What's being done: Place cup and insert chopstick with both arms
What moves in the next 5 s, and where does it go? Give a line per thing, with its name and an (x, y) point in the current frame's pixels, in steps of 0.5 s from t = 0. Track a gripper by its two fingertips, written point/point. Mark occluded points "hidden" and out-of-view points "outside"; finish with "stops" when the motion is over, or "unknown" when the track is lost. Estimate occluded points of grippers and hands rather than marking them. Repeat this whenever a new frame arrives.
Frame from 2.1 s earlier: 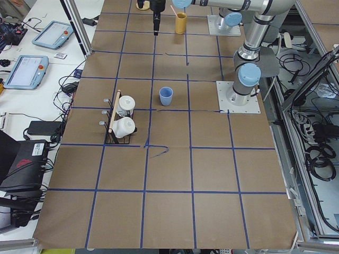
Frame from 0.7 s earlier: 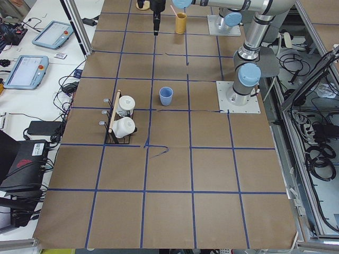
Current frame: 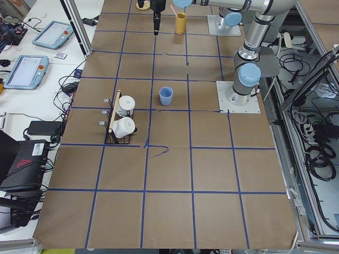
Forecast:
light blue cup: (166, 96) (166, 96) (166, 96) (166, 96) (166, 96) (166, 96) (165, 96) (162, 85) (156, 69) (151, 54) (152, 51)
left gripper: (156, 35)/(156, 33) (157, 42)/(157, 40) (157, 49)/(157, 47) (159, 60)/(159, 58) (164, 84)/(164, 82) (166, 92)/(166, 89) (166, 91)/(165, 88) (162, 79)/(161, 76) (156, 64)/(156, 61) (151, 48)/(151, 45) (152, 45)/(151, 42)

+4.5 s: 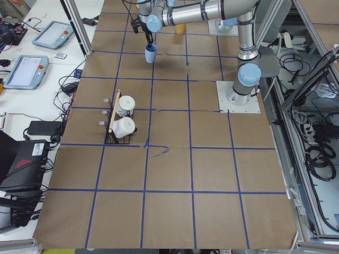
pink chopstick: hidden hidden hidden hidden hidden hidden hidden (152, 32) (152, 34) (153, 38) (151, 40)
left gripper: (151, 48)/(150, 45) (152, 45)/(151, 42) (153, 42)/(152, 40) (152, 41)/(152, 38) (152, 39)/(151, 36) (152, 38)/(151, 36) (154, 39)/(154, 36) (157, 40)/(157, 37) stops

